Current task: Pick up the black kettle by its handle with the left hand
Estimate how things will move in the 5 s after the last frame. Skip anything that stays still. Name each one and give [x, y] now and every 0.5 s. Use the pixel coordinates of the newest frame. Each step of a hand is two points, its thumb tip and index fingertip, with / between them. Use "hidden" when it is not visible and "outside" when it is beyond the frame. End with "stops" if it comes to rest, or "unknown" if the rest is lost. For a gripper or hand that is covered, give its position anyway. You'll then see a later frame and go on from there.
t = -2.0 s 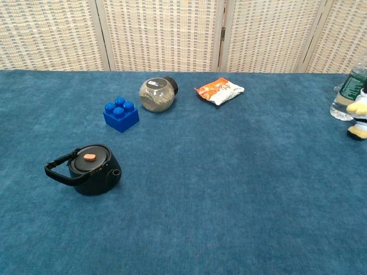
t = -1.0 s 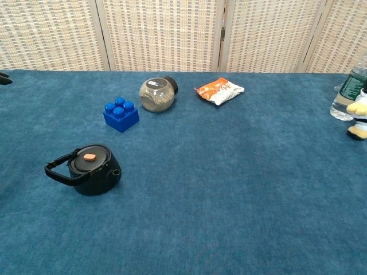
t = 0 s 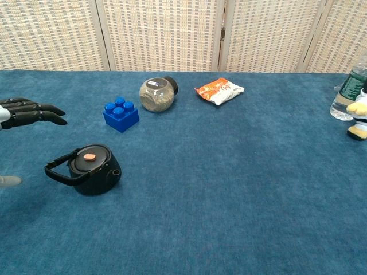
black kettle: [92, 170] [92, 170] [95, 166] [97, 163] [97, 163] [97, 163] [97, 163] [97, 163] [96, 165] [94, 167] [94, 168]
left robot hand: [21, 181]/[67, 123] [46, 187]/[92, 134] [54, 168]/[93, 120] [44, 162]/[82, 118] [37, 171]/[65, 142] [46, 180]/[69, 154] [52, 185]/[73, 161] [57, 188]/[77, 165] [59, 192]/[77, 169] [60, 196]/[75, 174] [60, 200]/[70, 178]

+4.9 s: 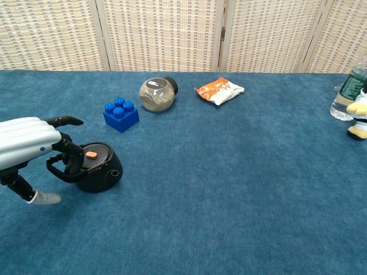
black kettle: [94, 168] [93, 170] [91, 173] [90, 175] [87, 178] [75, 175] [64, 170] [58, 155] [54, 152] [48, 146] [47, 145]
left robot hand: [60, 199]/[71, 176] [60, 205]/[66, 184] [59, 215]/[64, 195] [62, 217]/[54, 200] [70, 204]/[48, 180] [71, 180]/[36, 153] [67, 133]/[21, 138] [67, 104]/[12, 128] [61, 104]/[9, 123] [60, 114]/[11, 121] [61, 121]/[14, 120]

